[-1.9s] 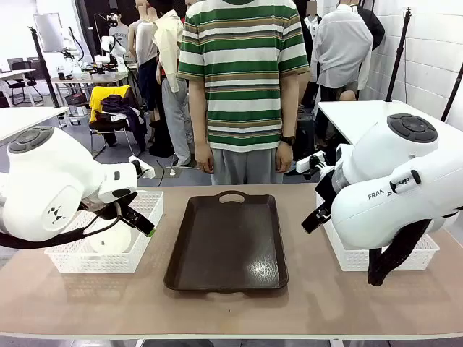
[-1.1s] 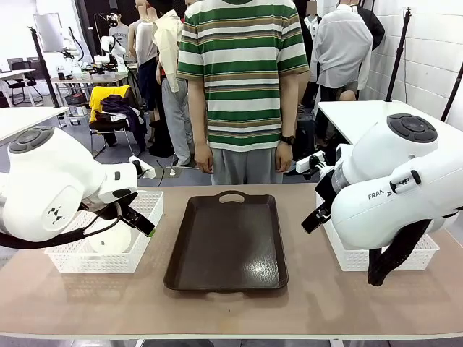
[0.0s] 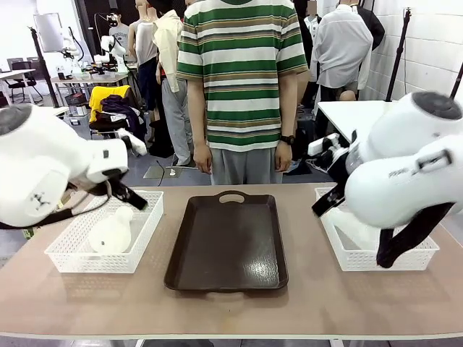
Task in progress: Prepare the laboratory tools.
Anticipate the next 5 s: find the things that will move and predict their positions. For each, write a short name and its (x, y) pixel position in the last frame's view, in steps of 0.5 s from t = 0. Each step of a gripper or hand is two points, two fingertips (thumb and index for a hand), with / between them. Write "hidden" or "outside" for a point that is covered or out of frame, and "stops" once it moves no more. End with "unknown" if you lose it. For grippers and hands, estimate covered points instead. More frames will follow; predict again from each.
hand on the left: (211, 169)/(208, 173) (211, 169)/(208, 174) (212, 169)/(209, 174) (212, 169)/(209, 174) (212, 169)/(209, 174) (212, 169)/(209, 174) (212, 169)/(209, 173) (211, 169)/(208, 173) (204, 168)/(202, 173) (191, 170)/(189, 175) (184, 173)/(182, 178)
hand on the right: (276, 168)/(279, 172) (276, 168)/(280, 172) (277, 168)/(280, 173) (277, 168)/(281, 173) (277, 168)/(281, 173) (277, 168)/(281, 173) (279, 167)/(284, 173) (284, 164)/(291, 175) (306, 151)/(319, 161) (310, 147)/(328, 157) (303, 150)/(321, 160)
robot's left gripper: (145, 207)/(121, 192) (142, 168)/(115, 156) (91, 158)/(66, 149) (27, 167)/(1, 162) (38, 189)/(19, 189) (61, 199)/(45, 198) (70, 196)/(53, 195) stops
robot's right gripper: (341, 198)/(316, 214) (381, 173)/(358, 182) (412, 177)/(393, 183) (406, 179)/(387, 185) (401, 183)/(382, 188) (397, 181)/(377, 186) (400, 179)/(380, 185) stops

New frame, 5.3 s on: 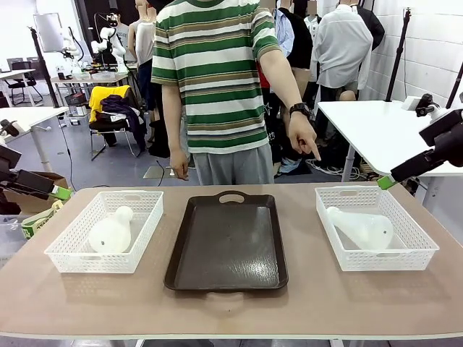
translucent conical flask: (364, 228) (364, 228) (364, 228) (364, 228) (365, 228) (367, 228) (369, 228) (370, 228) (371, 227) (374, 226) (375, 226)
hand on the left: (187, 175)/(185, 181) (200, 172)/(197, 177) (213, 170)/(210, 174) stops
hand on the right: (302, 150)/(320, 160) (310, 151)/(326, 162) (318, 153)/(332, 164) (295, 160)/(301, 167) (280, 164)/(283, 169) stops
robot's right gripper: (401, 178)/(381, 185) (400, 178)/(380, 185) (375, 184)/(354, 194) (363, 198)/(346, 212) (357, 204)/(340, 217) (356, 209)/(337, 219) (357, 211)/(337, 220) (355, 216)/(335, 225) (350, 219)/(338, 224) stops

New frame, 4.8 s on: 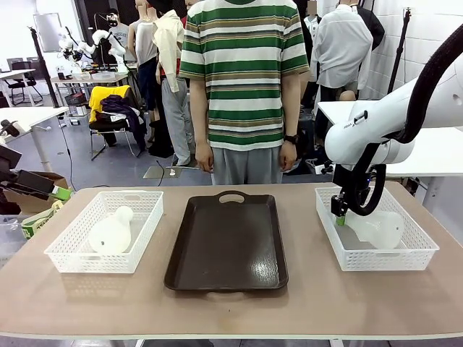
translucent conical flask: (375, 226) (375, 226) (375, 226) (375, 226) (375, 226) (375, 226) (375, 226) (375, 226) (375, 226) (376, 219) (360, 208)
hand on the left: (213, 168)/(210, 173) (212, 168)/(209, 173) (212, 168)/(209, 173) (212, 168)/(209, 173) (212, 168)/(210, 173) (210, 161)/(208, 171) (201, 150)/(195, 166) (198, 155)/(192, 170) (200, 155)/(195, 170) (206, 152)/(200, 167) (209, 148)/(203, 160)
hand on the right: (281, 167)/(284, 171) (279, 167)/(281, 171) (279, 166)/(281, 171) (279, 166)/(281, 170) (278, 166)/(280, 170) (275, 165)/(277, 170) (269, 164)/(271, 169) (264, 167)/(268, 172) (269, 166)/(272, 171) (275, 167)/(277, 172) (279, 167)/(281, 172)
robot's right gripper: (350, 220)/(340, 225) (350, 220)/(340, 225) (350, 220)/(340, 225) (350, 220)/(339, 225) (350, 220)/(339, 225) (350, 220)/(339, 225) (350, 220)/(339, 225) (350, 220)/(339, 225) (350, 220)/(339, 225) (351, 218)/(340, 222) (353, 190)/(340, 195)

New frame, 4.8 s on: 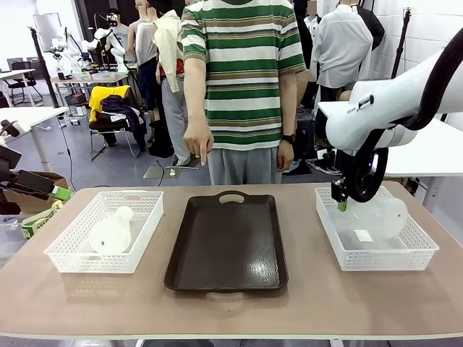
translucent conical flask: (377, 215) (335, 197) (293, 180) (264, 196) (260, 201) stops
hand on the left: (209, 150)/(203, 165) (208, 143)/(202, 154) (208, 137)/(201, 142) (211, 102)/(200, 92) (214, 90)/(202, 78) (214, 89)/(202, 78) (213, 89)/(202, 78) (213, 89)/(202, 79) (213, 92)/(201, 81) (213, 94)/(200, 82) (216, 93)/(212, 85)
robot's right gripper: (354, 205)/(342, 209) (332, 167)/(319, 173) (272, 165)/(260, 172) (239, 193)/(229, 200) (240, 198)/(230, 205) stops

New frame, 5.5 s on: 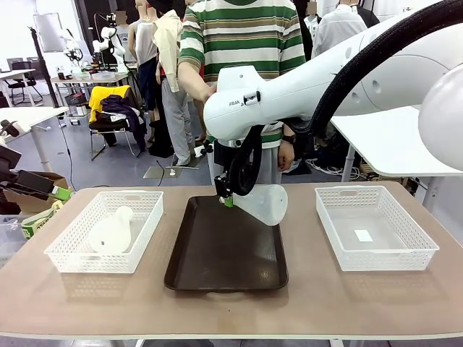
translucent conical flask: (260, 202) (260, 202) (260, 202) (257, 199) (254, 196) (251, 193) (227, 173) (222, 171) (221, 174) (218, 178) (217, 187)
hand on the left: (219, 91)/(224, 87) (215, 93)/(222, 87) (211, 95)/(219, 87) (208, 97)/(216, 90) (206, 99)/(214, 95) (203, 101)/(211, 99) (206, 113)/(206, 127) (209, 134)/(207, 146) (211, 156)/(208, 164) (211, 166)/(208, 171) (211, 166)/(207, 171)
hand on the right: (279, 167)/(281, 171) (272, 167)/(274, 172) (265, 167)/(268, 172) (268, 167)/(271, 172) (272, 167)/(275, 171) (277, 166)/(280, 171) stops
robot's right gripper: (239, 199)/(229, 206) (239, 199)/(229, 206) (239, 199)/(229, 206) (239, 199)/(229, 206) (239, 199)/(229, 206) (230, 191)/(221, 198) (201, 155)/(194, 160) (183, 149)/(183, 155) (198, 153)/(201, 159) (194, 154)/(198, 160) (201, 162)/(207, 170)

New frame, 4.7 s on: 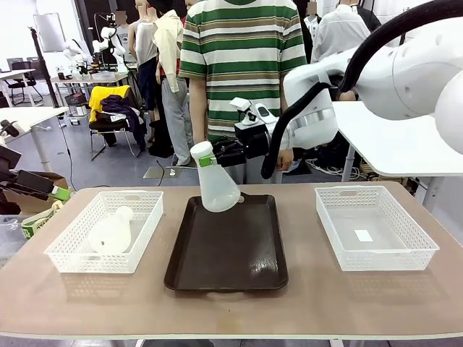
translucent conical flask: (216, 180) (218, 192) (221, 192) (220, 200) stops
robot's right gripper: (194, 156)/(199, 163) (204, 165)/(210, 173) (208, 167)/(210, 175) (207, 175)/(209, 182) (208, 176)/(209, 184) (212, 174)/(213, 187) (216, 175)/(216, 185) stops

